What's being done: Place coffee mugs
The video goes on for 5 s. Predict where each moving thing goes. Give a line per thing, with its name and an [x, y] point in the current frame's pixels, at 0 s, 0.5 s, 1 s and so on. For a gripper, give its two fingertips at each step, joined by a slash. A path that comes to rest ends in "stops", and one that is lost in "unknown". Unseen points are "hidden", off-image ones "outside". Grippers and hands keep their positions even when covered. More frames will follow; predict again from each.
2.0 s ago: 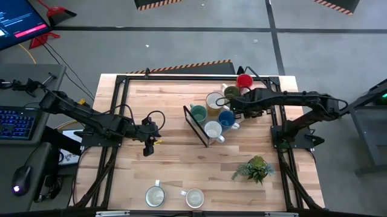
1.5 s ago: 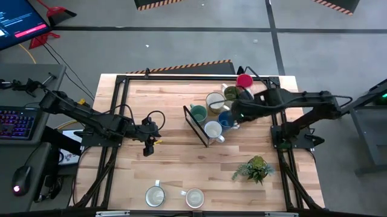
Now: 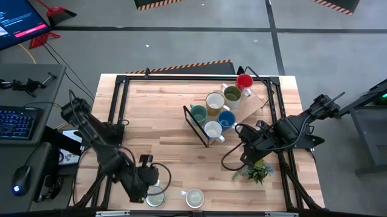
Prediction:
robot's left gripper: [155, 180]/[154, 184] [148, 184]/[149, 189] [148, 188]/[149, 193] [150, 189]/[151, 194] [150, 190]/[151, 194] [149, 186]/[151, 191] stops

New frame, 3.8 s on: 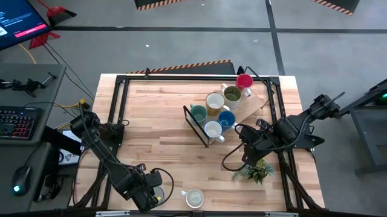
white mug with blue pattern: [155, 195] [155, 195] [154, 195] [155, 194] [158, 189] hidden hidden hidden [208, 166] [208, 169] [208, 172]
robot's left gripper: [150, 186]/[151, 191] [150, 185]/[151, 190] [151, 186]/[152, 191] [153, 187]/[153, 187] [166, 167]/[166, 167] [188, 150]/[188, 150] [200, 155]/[200, 155] [208, 159]/[208, 159] [209, 158]/[209, 158] [208, 165]/[208, 165] [208, 165]/[208, 166]
robot's right gripper: [245, 145]/[246, 143] [245, 145]/[246, 143] [245, 145]/[246, 143] [245, 145]/[246, 143] [245, 144]/[246, 142] [251, 146]/[252, 143] [262, 159]/[262, 157] [266, 164]/[267, 161] [270, 167]/[271, 165] stops

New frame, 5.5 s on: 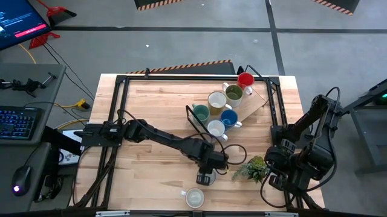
robot's left gripper: [210, 167]/[209, 170] [213, 165]/[212, 171] [214, 163]/[213, 169] [180, 170]/[177, 177] [144, 157]/[143, 163] [148, 145]/[148, 151] [148, 143]/[147, 149] [148, 141]/[147, 147] stops
robot's right gripper: [268, 166]/[269, 164] [268, 166]/[269, 164] [268, 166]/[269, 164] [269, 167]/[270, 164] [265, 166]/[266, 164] [229, 162]/[230, 160] [214, 168]/[217, 163] [206, 172]/[209, 165] [208, 169]/[209, 162] [207, 171]/[209, 164] [204, 169]/[204, 168]

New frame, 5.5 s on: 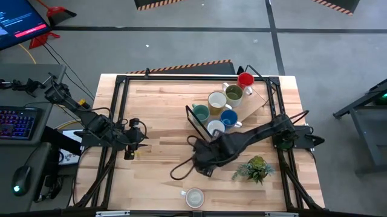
white mug with blue pattern: hidden [212, 123] [249, 98] [262, 107] [261, 105] [259, 103] [258, 101] [257, 100] stops
robot's right gripper: [206, 154]/[206, 154] [218, 117]/[218, 117] [252, 99]/[253, 99] [265, 108]/[265, 108] [263, 107]/[263, 107] [264, 104]/[264, 104] [263, 103]/[263, 103] [260, 100]/[261, 100] [260, 100]/[261, 100] [259, 99]/[263, 99] [259, 97]/[265, 98]

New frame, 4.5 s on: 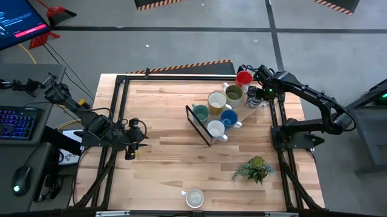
robot's left gripper: [148, 139]/[148, 145] [148, 139]/[148, 145] [148, 139]/[148, 145] [148, 139]/[148, 145] [148, 139]/[148, 145] [148, 139]/[148, 145] [148, 139]/[148, 145] [155, 163]/[152, 166] [163, 182]/[162, 186] [182, 187]/[184, 193] [187, 184]/[190, 189]
robot's right gripper: [259, 99]/[263, 99] [259, 97]/[265, 98] [263, 97]/[268, 100] [261, 113]/[263, 115] [263, 127]/[265, 128] [254, 136]/[254, 136] [247, 171]/[245, 168] [247, 193]/[245, 188] [254, 199]/[251, 194] stops

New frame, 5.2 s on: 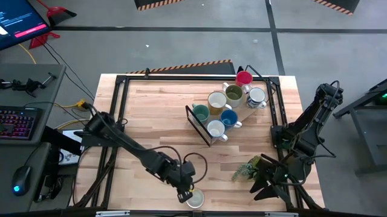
white mug with grey pattern: [194, 198] [194, 198] [195, 200] [202, 191] [209, 184] [212, 183] [216, 191] stops
robot's left gripper: [187, 183]/[189, 188] [189, 189]/[191, 194] [191, 192]/[193, 197] [197, 186]/[197, 186] [210, 169]/[210, 169] [214, 175]/[214, 175] [220, 184]/[220, 184] stops
robot's right gripper: [255, 199]/[252, 193] [255, 199]/[252, 193] [255, 199]/[252, 193] [255, 199]/[252, 193] [253, 197]/[250, 191] [252, 194]/[249, 187] [243, 184]/[241, 177] [234, 176]/[232, 168] [229, 186]/[223, 176] [226, 184]/[220, 174] [225, 186]/[220, 179]

